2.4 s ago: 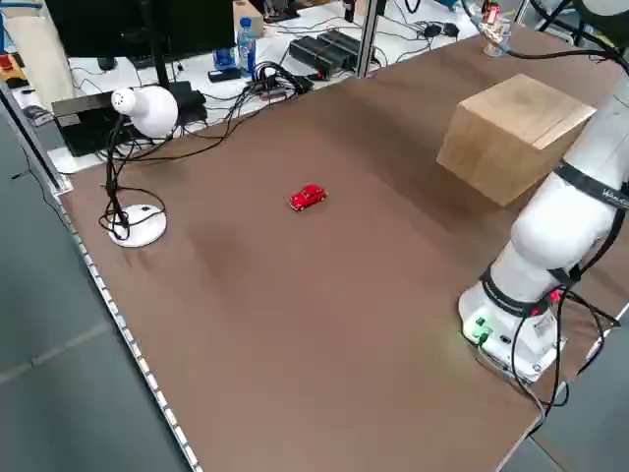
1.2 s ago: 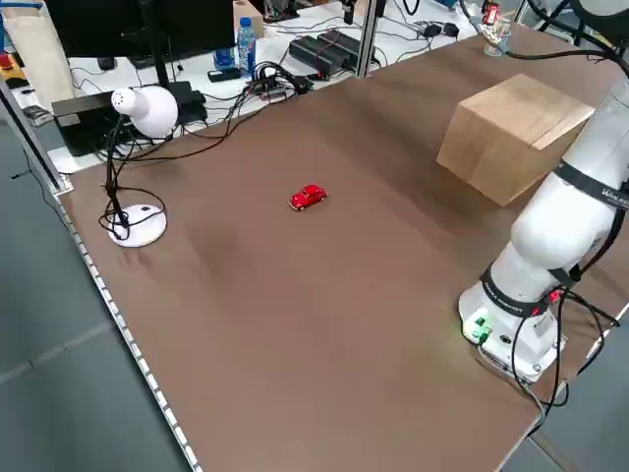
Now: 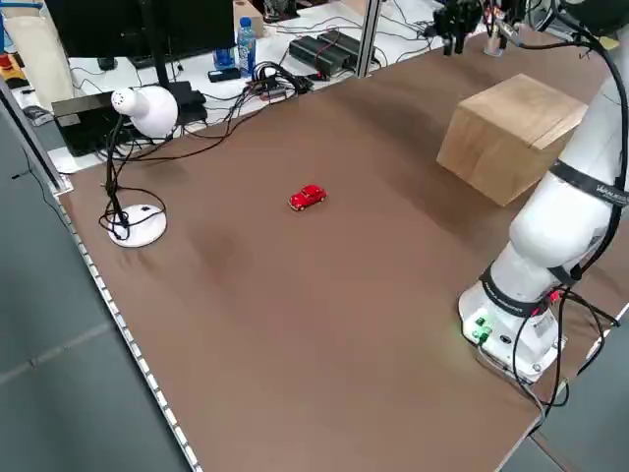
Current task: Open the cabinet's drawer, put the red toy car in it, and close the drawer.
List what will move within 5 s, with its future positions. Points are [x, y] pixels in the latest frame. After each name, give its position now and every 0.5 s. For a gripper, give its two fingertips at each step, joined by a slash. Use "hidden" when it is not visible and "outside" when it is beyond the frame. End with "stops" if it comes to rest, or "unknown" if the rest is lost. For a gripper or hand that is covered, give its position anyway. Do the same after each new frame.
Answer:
black robot gripper: [447, 55]/[459, 53] [451, 69]/[461, 67] [456, 82]/[463, 81] [460, 95]/[465, 95] stops

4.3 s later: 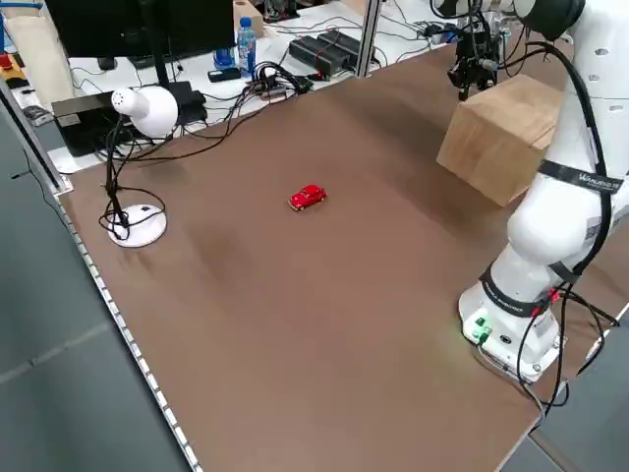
wooden cabinet drawer: hidden hidden hidden [506, 118] [501, 116] [496, 113] [492, 111] [488, 109] [484, 108] stops
black robot gripper: [461, 99]/[466, 99] [461, 100]/[465, 100] [460, 100]/[465, 100] [460, 100]/[465, 100] [459, 100]/[464, 100] [459, 100]/[464, 100] [459, 99]/[464, 99] [459, 99]/[464, 99] [459, 98]/[464, 98] [452, 89]/[457, 89] [443, 77]/[448, 77]

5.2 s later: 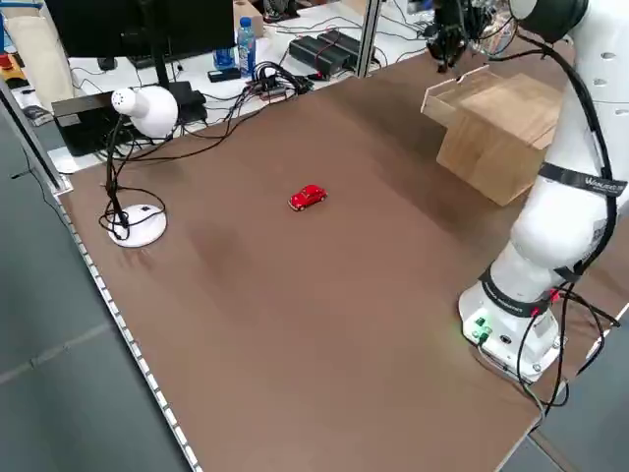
red toy car: [308, 198] [308, 198] [308, 198] [308, 198] [308, 198] [308, 198] [307, 198] [307, 198] [310, 180] [357, 139] [414, 95]
black robot gripper: [439, 72]/[444, 72] [398, 93]/[402, 92] [357, 115]/[360, 112] [337, 149]/[336, 142] [327, 173]/[320, 164] [323, 190]/[312, 178] [321, 201]/[308, 188] [317, 201]/[309, 191] [320, 183]/[313, 174] [366, 142]/[359, 134] [422, 97]/[416, 90]

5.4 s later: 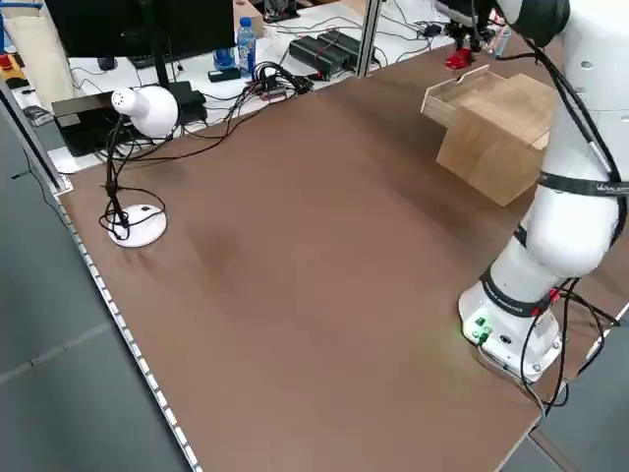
red toy car: [460, 59] [465, 71] [468, 80] [468, 87] [468, 93] [468, 98] stops
black robot gripper: [468, 61]/[461, 55] [473, 72]/[463, 67] [477, 81]/[465, 77] [478, 87]/[465, 83] [478, 93]/[466, 89] [480, 96]/[465, 91] [485, 94]/[462, 87] [487, 84]/[463, 77] [473, 73]/[456, 65] [456, 61]/[445, 52] [465, 52]/[461, 47]

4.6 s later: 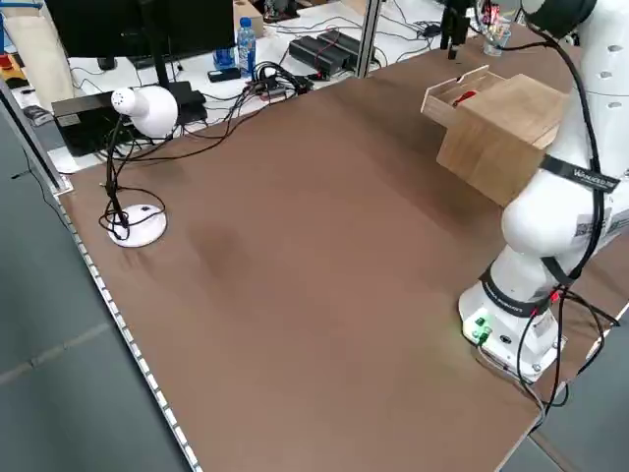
wooden cabinet drawer: [484, 107] [484, 107] [484, 107] [484, 107] [484, 107] [484, 107] [485, 107] [488, 108] [491, 109] [493, 110] [496, 112]
black robot gripper: [452, 59]/[443, 49] [468, 50]/[466, 46] [484, 41]/[488, 43] [477, 52]/[482, 54] [470, 63]/[475, 64] [470, 68]/[474, 68] [473, 69]/[477, 70] [477, 70]/[481, 70] [480, 70]/[484, 70] [482, 71]/[486, 71] [485, 74]/[489, 73]

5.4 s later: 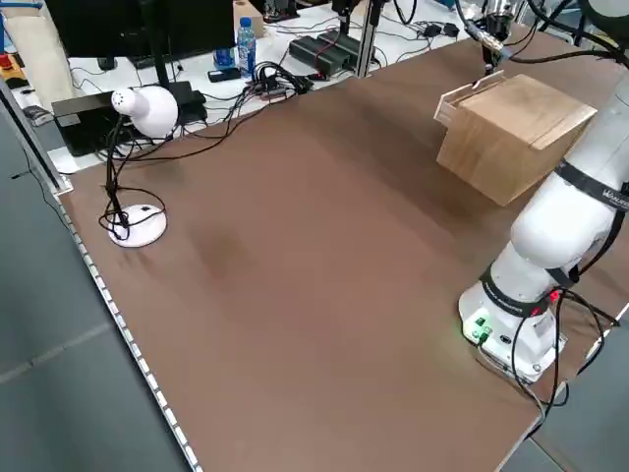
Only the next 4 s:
black robot gripper: [487, 76]/[491, 75] [492, 78]/[497, 76] [497, 80]/[503, 78] [502, 82]/[508, 80] [500, 66]/[505, 65] [497, 50]/[502, 49] outside outside outside

